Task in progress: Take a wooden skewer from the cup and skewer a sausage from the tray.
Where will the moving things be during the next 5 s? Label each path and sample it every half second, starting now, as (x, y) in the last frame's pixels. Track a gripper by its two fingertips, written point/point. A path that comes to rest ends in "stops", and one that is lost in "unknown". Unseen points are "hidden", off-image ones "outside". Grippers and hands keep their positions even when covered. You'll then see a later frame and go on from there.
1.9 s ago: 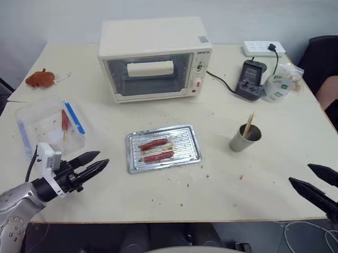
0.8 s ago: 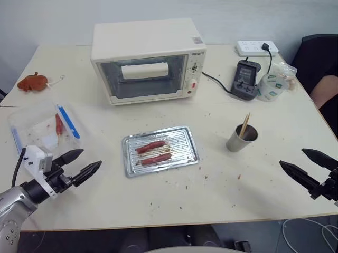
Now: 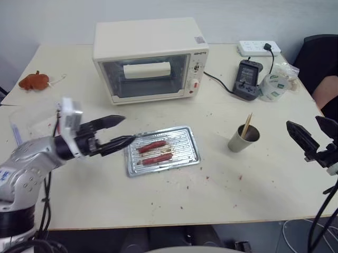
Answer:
wooden skewer: (245, 130) (244, 129) (243, 129) (242, 129) (242, 129) (242, 129) (243, 129) (246, 129) (252, 129) (268, 112) (253, 77)
metal cup: (243, 138) (243, 138) (243, 137) (242, 137) (242, 137) (242, 137) (242, 137) (246, 138) (251, 139) stops
left gripper: (126, 118)/(136, 137) (154, 114)/(162, 136) (182, 111)/(188, 136) (187, 109)/(194, 134) (188, 107)/(194, 133) (189, 107)/(195, 132) (190, 106)/(196, 132) (191, 105)/(197, 131) (193, 104)/(198, 130) (197, 103)/(203, 128) (192, 93)/(203, 116)
right gripper: (287, 121)/(316, 116) (269, 121)/(291, 118) (250, 122)/(266, 119) (247, 119)/(261, 116) (245, 118)/(259, 114) (244, 118)/(258, 115) (244, 119)/(258, 115) (248, 116)/(257, 113) (254, 113)/(258, 111) (273, 89)/(275, 87) (270, 44)/(272, 41)

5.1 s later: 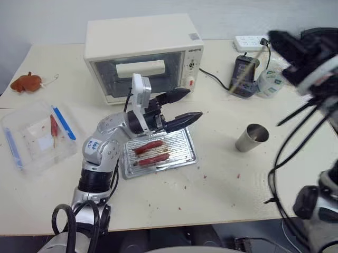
wooden skewer: (248, 69) (204, 73) (197, 73) (195, 73) (193, 73) (164, 93) (134, 112) (104, 129) (103, 144) (101, 143) (99, 139)
red sausage: (154, 159) (155, 159) (154, 159) (154, 159) (154, 159) (152, 160) (151, 160) (149, 160) (146, 161) (143, 162) (141, 162)
metal cup: (252, 138) (253, 138) (252, 138) (252, 138) (252, 138) (251, 137) (249, 137) (248, 137) hidden (240, 133) (238, 132)
left gripper: (191, 91)/(203, 113) (178, 83)/(195, 101) (183, 77)/(197, 91) (186, 77)/(196, 85) (189, 77)/(193, 80) (157, 96)/(160, 99) (125, 114)/(127, 118) (93, 130)/(95, 135) (90, 146)/(92, 150) (88, 145)/(90, 149) (87, 140)/(89, 145)
right gripper: (268, 34)/(270, 32) (222, 47)/(224, 45) (215, 48)/(217, 45) (213, 48)/(214, 46) (211, 49)/(213, 46) (199, 80)/(200, 70) (186, 111)/(188, 93) (170, 140)/(171, 123) (157, 157)/(155, 147) (149, 164)/(146, 154) (145, 166)/(143, 157)

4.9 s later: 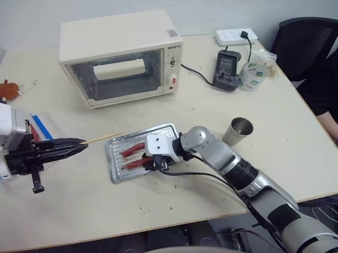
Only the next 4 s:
wooden skewer: (98, 139) (100, 138) (123, 140) (137, 137) (139, 133) (141, 132) (144, 130) (131, 123) (98, 113)
red sausage: (140, 162) (141, 162) (184, 142) (186, 134) (188, 133) (187, 131) (179, 128) (159, 117) (120, 100)
left gripper: (87, 141)/(88, 145) (90, 139)/(91, 143) (111, 139)/(112, 144) (126, 136)/(126, 140) (128, 132)/(128, 136) (130, 130)/(130, 135) (133, 128)/(133, 133) (119, 123)/(120, 128) (87, 118)/(89, 122)
right gripper: (145, 166)/(143, 157) (146, 165)/(144, 158) (190, 144)/(189, 139) (193, 137)/(192, 129) (194, 136)/(194, 128) (194, 135)/(194, 128) (191, 130)/(191, 121) (197, 114)/(199, 99) (200, 104)/(205, 79)

